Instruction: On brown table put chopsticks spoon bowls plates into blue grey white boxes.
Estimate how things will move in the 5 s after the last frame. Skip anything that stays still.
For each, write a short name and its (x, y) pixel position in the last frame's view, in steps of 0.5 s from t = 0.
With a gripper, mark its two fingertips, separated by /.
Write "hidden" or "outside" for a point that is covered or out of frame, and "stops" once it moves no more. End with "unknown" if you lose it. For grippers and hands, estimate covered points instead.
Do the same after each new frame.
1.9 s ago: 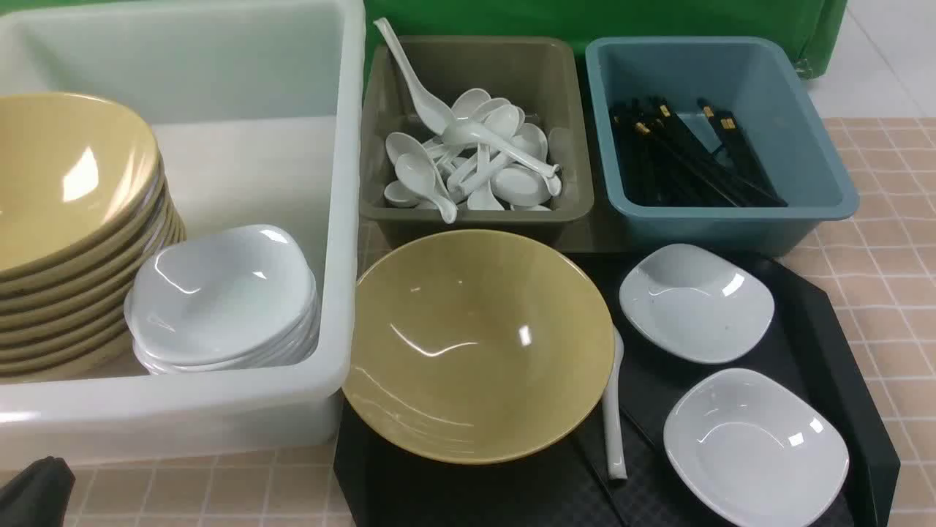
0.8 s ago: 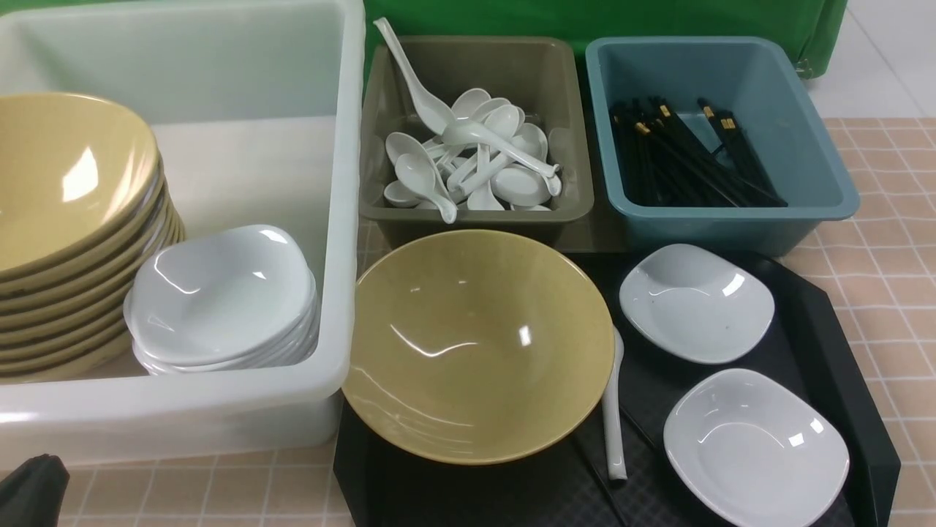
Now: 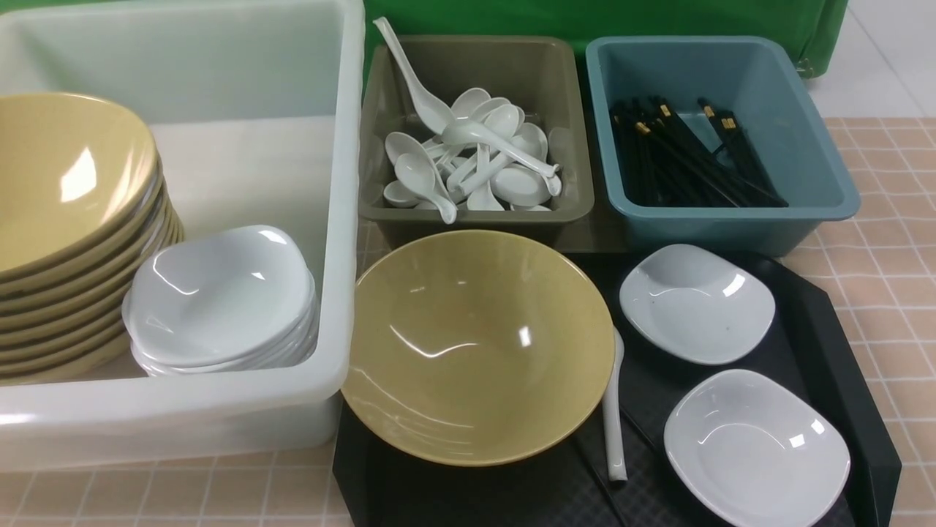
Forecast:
large yellow bowl: (478, 347) (478, 347) (478, 347) (478, 347) (515, 362) (521, 363) (521, 363) (563, 360) (477, 315) (283, 242) (89, 170)
white soup spoon: (608, 395) (608, 395) (608, 395) (608, 395) (616, 395) (616, 395) (616, 395) hidden (629, 379) stops
black gold-banded chopstick: (570, 425) (570, 425) (570, 425) (570, 425) (585, 416) (585, 416) (585, 416) hidden (616, 400) stops
black gold-banded chopstick: (617, 407) (617, 407) (617, 407) (617, 407) (617, 407) (617, 407) (617, 407) hidden hidden hidden (626, 386)
robot's left gripper: outside outside (436, 243)/(437, 243) (509, 328)/(510, 328) (623, 396)/(623, 396) (519, 259)/(534, 268) (437, 275)/(480, 307) (461, 296)/(480, 310) (464, 175)/(465, 175) outside outside
robot's right gripper: outside outside outside (878, 434)/(883, 431) (878, 432)/(882, 428) (878, 431)/(882, 428) (877, 424)/(881, 421) stops

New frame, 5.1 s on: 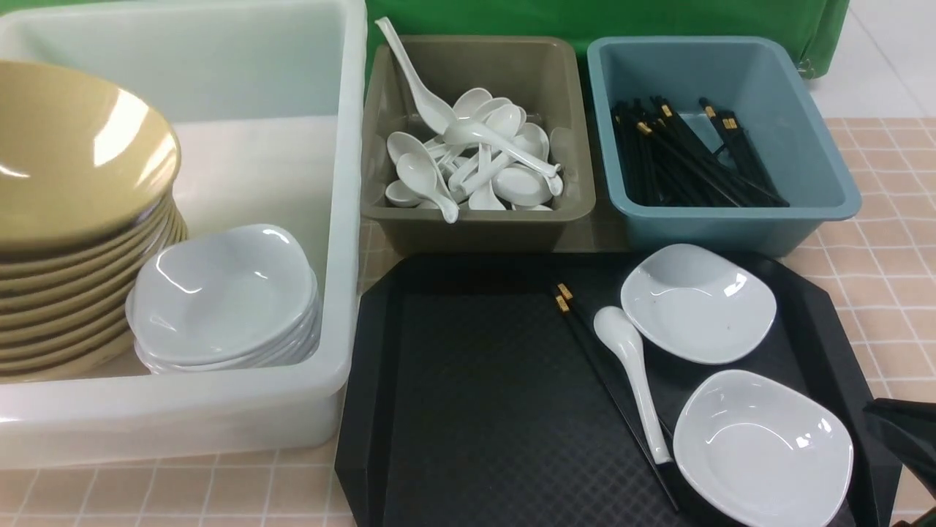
large yellow bowl: (50, 155) (43, 165) (38, 173) stops
white soup spoon: (630, 378) (630, 378) (630, 378) (630, 378) (623, 369) (610, 353) (609, 352) (595, 340) (584, 331) (583, 328) (580, 321)
robot's left gripper: outside outside (7, 129)/(8, 129) (94, 365)/(95, 366) (75, 379)/(77, 380) (65, 379)/(66, 379) stops
robot's right gripper: (875, 422)/(881, 418) (875, 419)/(881, 415) (863, 438)/(869, 435) (775, 438)/(784, 429) (632, 394)/(664, 368) (622, 389)/(631, 383) (619, 345)/(625, 341) (598, 372)/(618, 360) (602, 344)/(605, 343) (595, 330)/(603, 326) (582, 352)/(602, 343)

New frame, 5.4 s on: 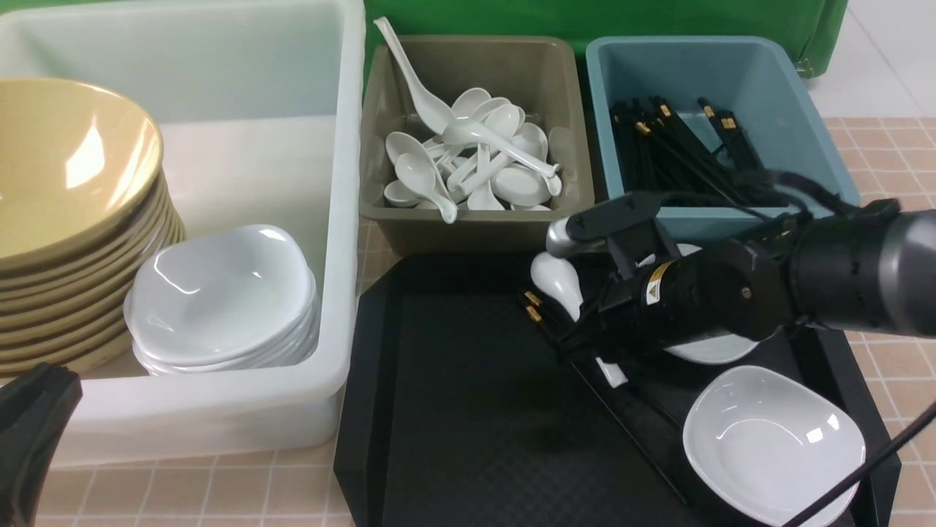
white soup spoon: (578, 315) (544, 303) (461, 59) (471, 130) (477, 173) stops
small white dish: (774, 445) (774, 445) (774, 445) (774, 445) (771, 438) (765, 422) (759, 363) (432, 184) (205, 266) (210, 280) (214, 291)
black gold-banded chopstick: (616, 370) (616, 370) (616, 370) (616, 370) (614, 369) (611, 367) (611, 351) stops
robot's left gripper: (65, 379)/(66, 379) (62, 377)/(63, 377) (52, 374)/(54, 374) (42, 374)/(44, 375) (22, 377)/(24, 377) (26, 379)/(27, 380) (19, 375)/(20, 375) stops
robot's right gripper: (582, 339)/(598, 332) (560, 331)/(575, 318) (475, 96)/(490, 85) (615, 15)/outside (786, 366)/(817, 339) (758, 423)/(795, 397) (807, 328)/(816, 323) (520, 113)/(527, 112) (287, 244)/(296, 241) (276, 129)/(336, 100) (833, 132)/(838, 127)

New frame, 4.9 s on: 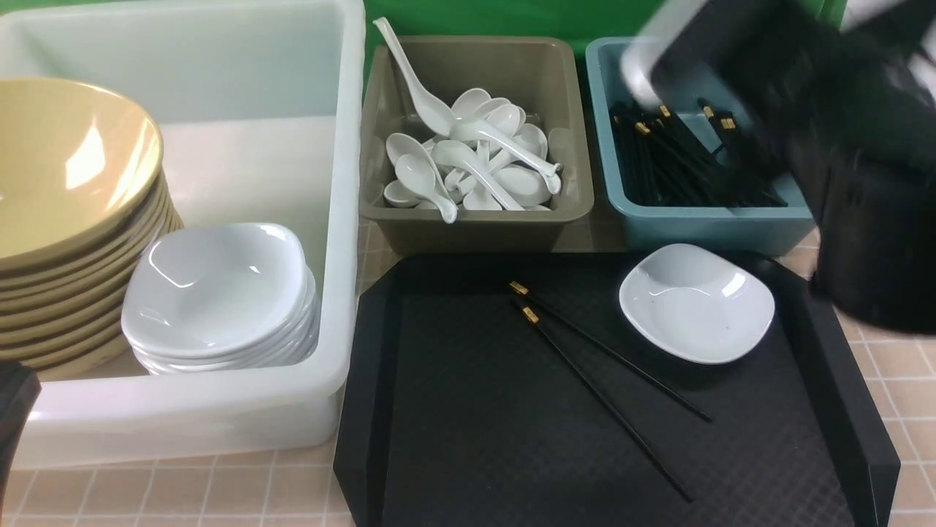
small white dish: (696, 303) (696, 304) (688, 321) (677, 347) (677, 347) (605, 234) (357, 228) (212, 272) (214, 284) stops
black gold-banded chopstick: (611, 351) (611, 351) (607, 355) (601, 362) (601, 362) (605, 358) (607, 357) (607, 357) (607, 357) (605, 358) (573, 375)
robot's right gripper: (786, 78)/(797, 69) (631, 289)/(634, 287) (677, 330)/(680, 328) (674, 334)/(682, 330) (700, 327)/(733, 315) (732, 284)/(740, 281) (370, 150)/(378, 147) (266, 221)/(303, 197) (588, 300)/(626, 268) (581, 398)/(620, 361) (568, 395)/(579, 383)

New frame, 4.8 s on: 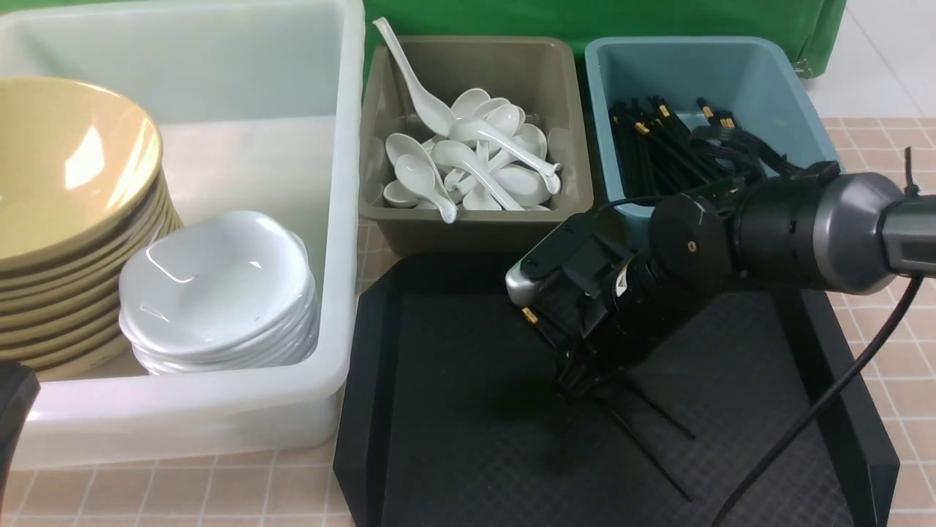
black gold-banded chopstick: (604, 400) (579, 422) (569, 438) (569, 438) (569, 438) (569, 438) (569, 438) (569, 438) (579, 441) (589, 445) (608, 251)
black gold-banded chopstick: (601, 360) (564, 388) (557, 397) (560, 376) (565, 340) (654, 85) (651, 123) (679, 155) stops
robot's right gripper: (570, 397)/(601, 363) (551, 406)/(559, 396) (543, 376)/(546, 372) (513, 373)/(528, 355) (518, 364)/(522, 359) outside (675, 117)/(709, 109) (536, 376)/(561, 347) (511, 413)/(533, 384) (526, 403)/(531, 397) (557, 82)/(564, 76)

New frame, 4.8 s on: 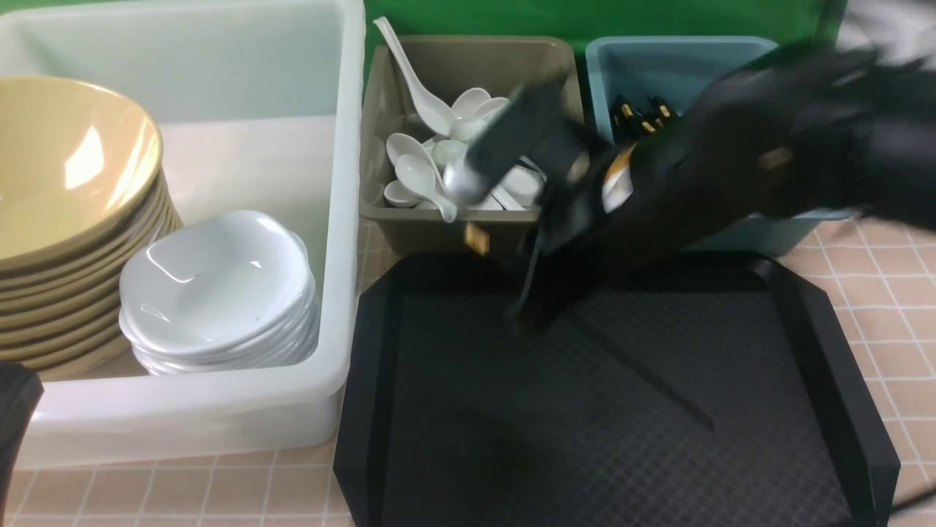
black gold-banded chopstick: (585, 325) (643, 140) (674, 85) (685, 116) (697, 147) stops
robot's left gripper: (21, 377)/(23, 377) (21, 377)/(22, 377) (21, 377)/(22, 377) (6, 369)/(8, 370) (16, 377)/(18, 377) (18, 378)/(19, 379) (20, 380)/(22, 380) (28, 386)/(30, 386) (28, 386)/(30, 386) (42, 415)/(43, 415) (68, 470)/(69, 470)
robot's right gripper: (523, 274)/(528, 267) outside (669, 85)/(703, 78) outside outside (919, 428)/(924, 428) outside outside stops

